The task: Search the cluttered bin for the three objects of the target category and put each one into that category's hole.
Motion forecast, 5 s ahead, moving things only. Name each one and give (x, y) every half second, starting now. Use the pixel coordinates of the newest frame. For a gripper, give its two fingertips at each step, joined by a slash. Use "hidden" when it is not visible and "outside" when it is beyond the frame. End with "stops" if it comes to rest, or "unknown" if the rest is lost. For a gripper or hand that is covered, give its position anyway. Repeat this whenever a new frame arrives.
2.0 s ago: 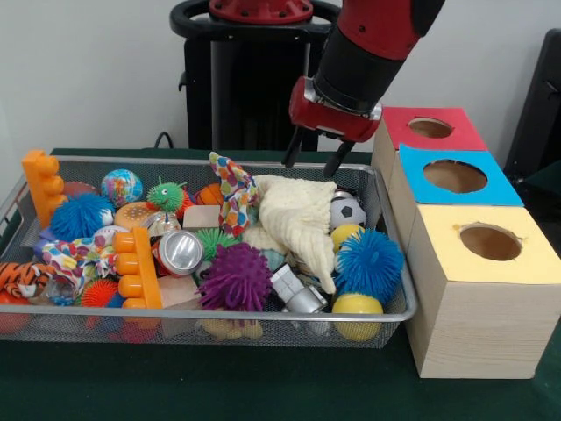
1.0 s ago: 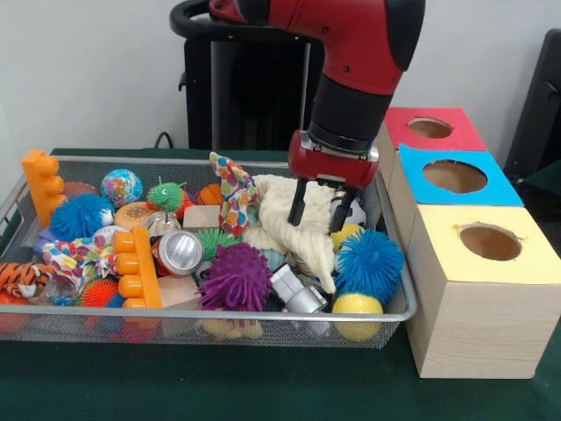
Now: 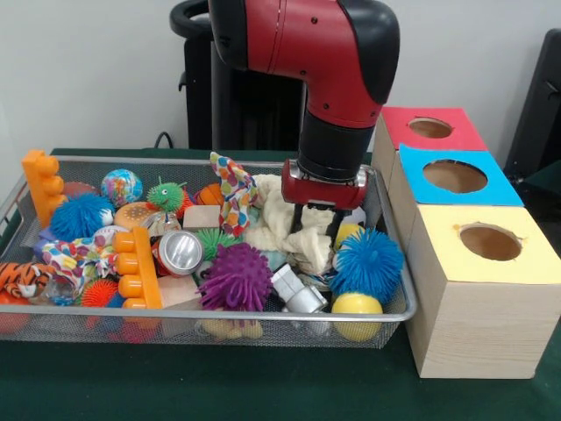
cream knitted cloth: (290, 225) (289, 222) (291, 219) (294, 192) (273, 156) (249, 134) (234, 127) (217, 126) (187, 120) (165, 111) (159, 115)
gripper: (319, 246)/(291, 243) (306, 245)/(306, 245) (310, 240)/(310, 240) (295, 177)/(295, 177) (258, 122)/(258, 122) (223, 83)/(223, 83) (206, 70)/(206, 70) (187, 81)/(187, 81) (158, 75)/(158, 75) (142, 64)/(142, 64) (139, 65)/(139, 65)

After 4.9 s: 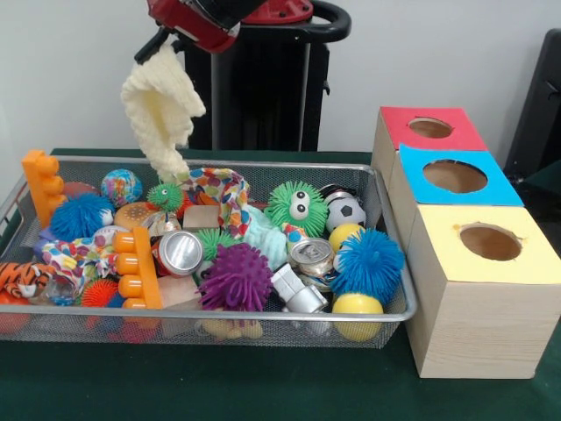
cream knitted cloth: (160, 109) (154, 138) (167, 168) (193, 209) (215, 223) (231, 232) (227, 243) (227, 240) (227, 231) (236, 231) (236, 231)
gripper: (138, 62)/(138, 62) (137, 95)/(137, 95) (148, 139)/(148, 139) (190, 209)/(190, 209) (222, 223)/(222, 223) (252, 226)/(236, 226) (253, 217)/(221, 217) (252, 213)/(221, 212) (220, 194)/(191, 191) (168, 177)/(137, 171) (126, 156)/(92, 146)

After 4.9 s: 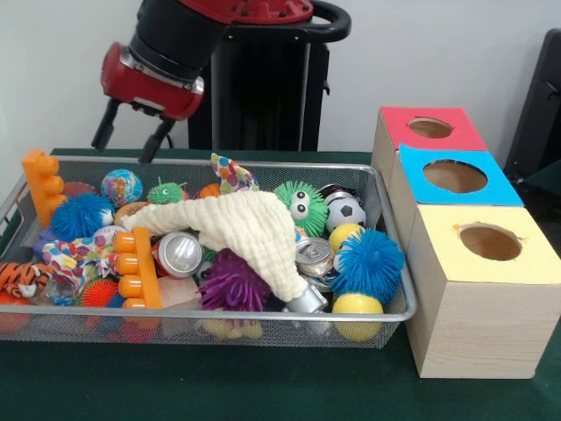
gripper: (130, 158)/(96, 148) (132, 165)/(95, 156) (170, 194)/(133, 188) (196, 199)/(161, 194) (203, 197)/(170, 192) (185, 200)/(150, 193) (162, 216)/(126, 210) (152, 235)/(117, 231) (150, 246)/(115, 243) (159, 261)/(123, 258) (185, 285)/(148, 284)

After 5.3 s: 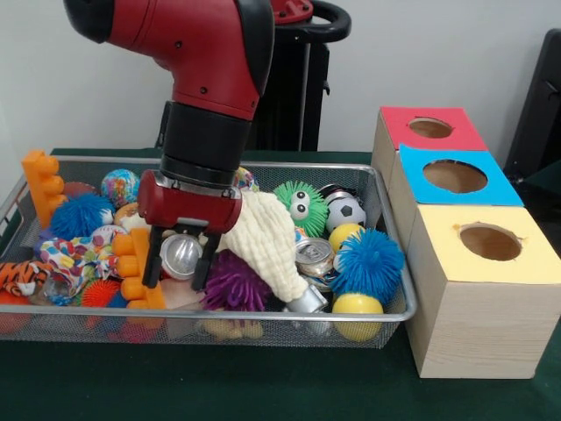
cream knitted cloth: (236, 232) (236, 232) (236, 232) (236, 232) (236, 234) (237, 235) (238, 234) (240, 232) (243, 233) (247, 236) (252, 235)
orange toy building block: (140, 278) (140, 278) (138, 278) (135, 280) (135, 282) (136, 283) (142, 289) (150, 294) (155, 295) (162, 295) (173, 291)
black soda can: (178, 257) (178, 257) (179, 257) (179, 257) (178, 257) (180, 257) (183, 257) (188, 256) (193, 257) (197, 256) (204, 253)
purple spiky ball: (237, 279) (237, 279) (237, 279) (237, 279) (237, 280) (238, 282) (242, 282) (246, 282) (249, 281) (254, 281) (259, 280)
gripper: (187, 288)/(152, 287) (169, 289)/(134, 286) (147, 283)/(112, 279) (134, 284)/(98, 280) (135, 292)/(99, 288) (137, 298)/(101, 295) (148, 306)/(112, 305) (161, 316)/(127, 317) (169, 319)/(145, 320) (175, 317)/(152, 319) (184, 314)/(161, 316)

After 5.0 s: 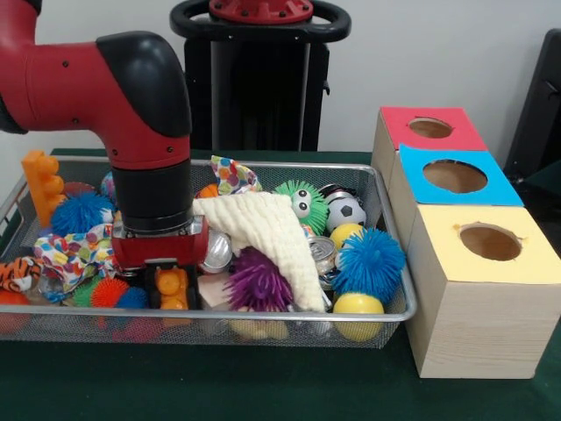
cream knitted cloth: (252, 235) (246, 236) (243, 235) (243, 233) (244, 232) (247, 232) (247, 231) (247, 228) (247, 221) (239, 216) (228, 212)
orange toy building block: (173, 291) (180, 255) (200, 230) (222, 223) (237, 225) (242, 225) (241, 224) (239, 220) (248, 216) (234, 212) (209, 207)
black soda can: (204, 253) (201, 245) (204, 236) (206, 232) (210, 230) (212, 228) (211, 226) (213, 221) (213, 216) (194, 212) (167, 209)
multicolored spiky caterpillar toy: (120, 306) (131, 301) (136, 291) (144, 288) (152, 285) (153, 284) (153, 283) (143, 308) stops
gripper: (184, 314)/(161, 316) (188, 277)/(164, 278) (207, 248)/(183, 250) (228, 238)/(206, 241) (246, 240)/(224, 243) (250, 239)/(228, 242) (251, 238)/(229, 240) (256, 235)/(223, 239) (262, 231)/(231, 235) (246, 225)/(217, 228) (212, 223)/(185, 224)

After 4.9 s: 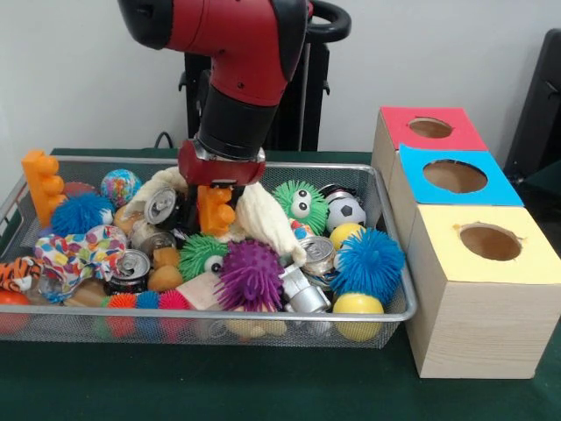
orange toy building block: (215, 209) (185, 202) (166, 213) (202, 232) (199, 232) (199, 232) (199, 232) (199, 232) (199, 232) (201, 231) (207, 229)
black soda can: (172, 210) (147, 207) (158, 215) (172, 220) stops
gripper: (217, 223)/(189, 225) (185, 219)/(157, 219) (178, 222)/(144, 220) (184, 220)/(148, 219) (194, 230)/(156, 228) (207, 236)/(175, 234) (180, 227)/(147, 222) (80, 201)/(42, 191) (63, 224)/(26, 217) (120, 257)/(85, 255) (169, 266)/(134, 267)

